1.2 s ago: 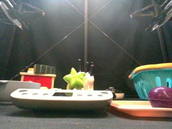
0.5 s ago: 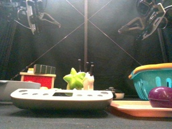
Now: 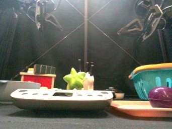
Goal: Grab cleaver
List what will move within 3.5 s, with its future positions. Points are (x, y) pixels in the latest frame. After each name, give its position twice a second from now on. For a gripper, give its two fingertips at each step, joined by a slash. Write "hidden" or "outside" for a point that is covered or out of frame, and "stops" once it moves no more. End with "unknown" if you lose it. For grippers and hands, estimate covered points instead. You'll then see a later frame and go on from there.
left gripper: (62, 31)/(63, 30) (69, 38)/(71, 36) (69, 45)/(71, 45) (75, 55)/(81, 54) (75, 61)/(83, 60) (77, 64)/(83, 64) (79, 68)/(83, 67) (80, 70)/(83, 70)
right gripper: (119, 35)/(118, 33) (119, 36)/(118, 34) (118, 38)/(117, 36) (118, 39)/(117, 38) (118, 40)/(117, 38) (118, 41)/(117, 39) stops

